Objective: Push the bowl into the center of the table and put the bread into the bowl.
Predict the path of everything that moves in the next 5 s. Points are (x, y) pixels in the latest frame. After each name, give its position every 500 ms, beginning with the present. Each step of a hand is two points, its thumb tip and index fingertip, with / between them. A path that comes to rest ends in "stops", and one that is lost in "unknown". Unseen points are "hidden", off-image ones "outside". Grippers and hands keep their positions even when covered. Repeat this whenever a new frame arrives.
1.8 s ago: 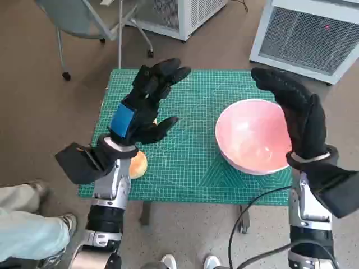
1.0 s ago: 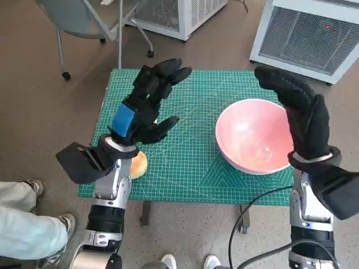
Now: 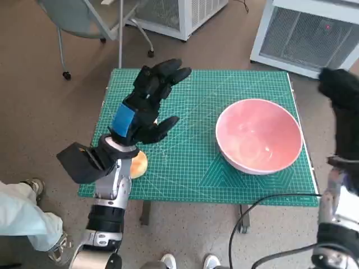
pink bowl: (259, 137) (259, 137) (259, 137) (251, 138) (244, 139) (234, 139) (222, 139) (211, 139) (206, 138) stops
hand on the left: (178, 118)/(190, 70) (178, 118)/(190, 70) (178, 118)/(190, 70) (176, 117)/(188, 70) (174, 117)/(185, 69) (170, 117)/(180, 69) (164, 117)/(173, 70) (159, 117)/(166, 70) (154, 116)/(160, 66) (150, 114)/(155, 60) (146, 113)/(150, 54)
hand on the right: (358, 100)/(323, 72) (358, 106)/(353, 89) (358, 112)/(343, 102) (340, 110)/(321, 102) (321, 108)/(298, 103) (308, 104)/(283, 100) (300, 98)/(273, 94) (291, 92)/(263, 88) (300, 90)/(263, 80) (321, 92)/(268, 71) (341, 94)/(274, 63)

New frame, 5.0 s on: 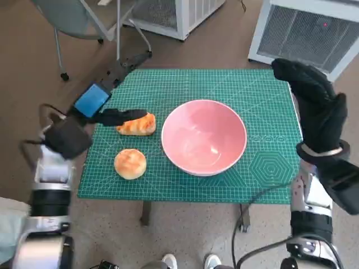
long ridged bread: (137, 124) (137, 124) (137, 124) (137, 124) (137, 124) (137, 125) (138, 125) (138, 125) (150, 101) (175, 96) (199, 101)
hand on the left: (146, 113)/(150, 54) (144, 115)/(149, 68) (143, 117)/(147, 81) (142, 123)/(147, 91) (141, 129)/(147, 100) (140, 134)/(148, 108) (140, 136)/(149, 110) (140, 135)/(149, 108) (150, 115)/(157, 85) (169, 110)/(184, 80) (189, 114)/(213, 85)
hand on the right: (341, 94)/(274, 63) (341, 96)/(272, 65) (340, 97)/(271, 67) (338, 97)/(270, 68) (336, 97)/(269, 69) (334, 97)/(267, 70) (332, 98)/(266, 71) (329, 100)/(263, 73) (326, 101)/(261, 74) (326, 103)/(261, 76) (327, 105)/(261, 78)

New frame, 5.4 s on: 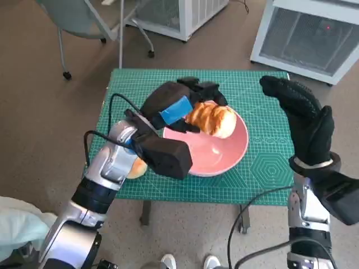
long ridged bread: (210, 119) (206, 132) (202, 146) (201, 150) (202, 151) (200, 152) (199, 152) stops
round bread bun: (131, 164) (131, 164) (131, 164) (131, 164) (131, 164) (131, 164) (131, 164) (132, 163) (132, 160) (134, 154) (135, 141)
hand on the left: (199, 131)/(226, 104) (183, 133)/(213, 96) (166, 135)/(199, 88) (138, 141)/(169, 91) (107, 148)/(134, 95) (108, 157)/(135, 108) (117, 167)/(145, 123) (124, 173)/(151, 135) (129, 172)/(151, 140) (132, 167)/(151, 140) (132, 156)/(153, 132)
hand on the right: (327, 106)/(261, 80) (321, 105)/(258, 80) (316, 104)/(254, 79) (314, 103)/(252, 78) (312, 102)/(251, 77) (312, 101)/(250, 77) (313, 101)/(250, 77) (315, 101)/(251, 78) (318, 102)/(254, 78) (320, 103)/(256, 79) (320, 103)/(256, 80)

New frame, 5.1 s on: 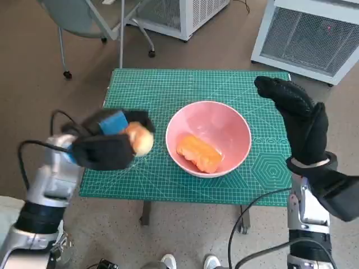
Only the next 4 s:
round bread bun: (136, 139) (169, 123) (208, 118) (224, 140) (206, 128) (216, 131) stops
hand on the left: (132, 154)/(154, 130) (168, 141)/(188, 114) (203, 134)/(229, 110) (213, 152)/(249, 122) (213, 149)/(248, 111) (214, 139)/(243, 91) (194, 112)/(208, 58) (176, 91)/(179, 34) (170, 94)/(179, 45)
hand on the right: (320, 103)/(256, 80) (322, 104)/(256, 81) (333, 103)/(265, 79) (338, 115)/(271, 88) (339, 116)/(272, 87) (335, 115)/(270, 89) (340, 110)/(271, 82) (345, 104)/(272, 75) (348, 101)/(273, 71)

